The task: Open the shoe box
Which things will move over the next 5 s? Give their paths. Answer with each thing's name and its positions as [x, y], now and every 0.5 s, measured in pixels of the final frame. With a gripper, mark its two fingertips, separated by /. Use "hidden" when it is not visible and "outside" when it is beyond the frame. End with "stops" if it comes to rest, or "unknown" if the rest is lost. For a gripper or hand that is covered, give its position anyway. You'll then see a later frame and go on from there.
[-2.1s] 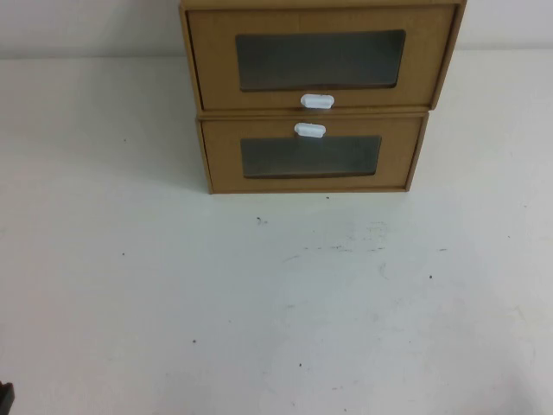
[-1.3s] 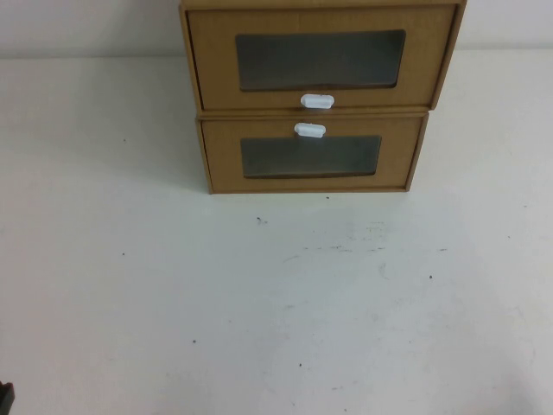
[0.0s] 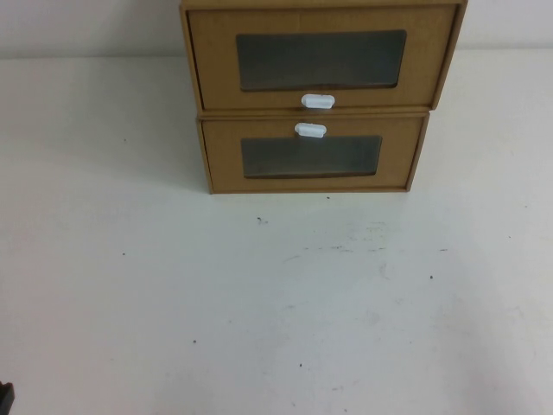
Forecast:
right gripper: outside outside outside outside [514, 98]/[507, 112] [510, 158]/[505, 176] [519, 139]/[509, 160] [513, 126]/[499, 146] [472, 158]/[463, 178] [449, 154]/[440, 174] [381, 148]/[372, 169]

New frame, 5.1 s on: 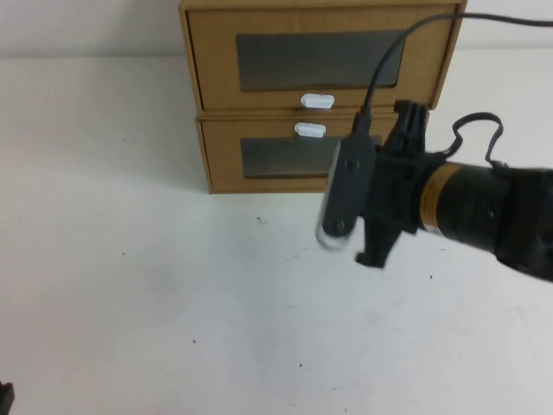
right gripper: [367, 147]/[359, 168] [351, 111]/[340, 129] [334, 74]/[321, 91] [314, 131]/[316, 157] [327, 91]/[320, 121] [325, 92]/[318, 125] [323, 93]/[316, 130] [321, 93]/[314, 134] [317, 93]/[313, 123] [314, 93]/[312, 112] [313, 93]/[311, 106]

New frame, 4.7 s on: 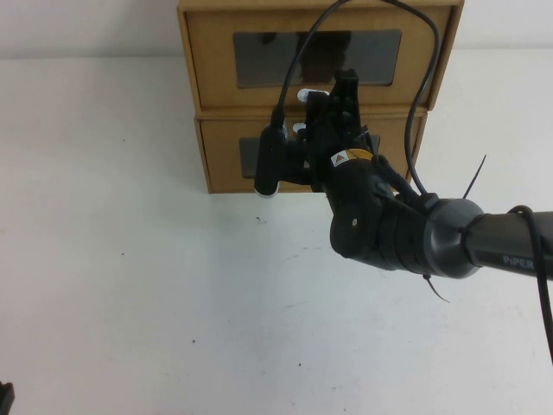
brown cardboard shoe box drawer with window: [318, 57] [318, 57] [318, 57] [318, 57] [318, 57] [318, 57] [318, 57] [318, 59] [319, 70] [323, 90] [328, 110]
right gripper: [313, 93]/[311, 107] [313, 93]/[311, 105] [313, 93]/[311, 105] [313, 93]/[311, 105] [313, 93]/[311, 105] [313, 93]/[311, 105] [313, 93]/[311, 105] [314, 96]/[312, 108] [315, 114]/[313, 127] [318, 161]/[316, 173] [313, 203]/[309, 222]

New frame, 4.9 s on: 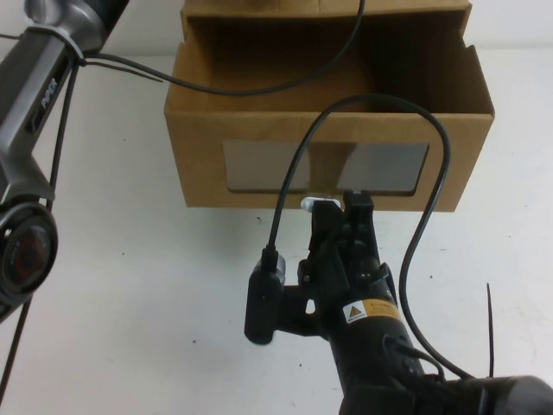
right gripper: [321, 201]/[320, 214] [278, 209]/[269, 250] [235, 217]/[217, 286] [357, 162]/[361, 211] outside outside outside outside outside outside outside

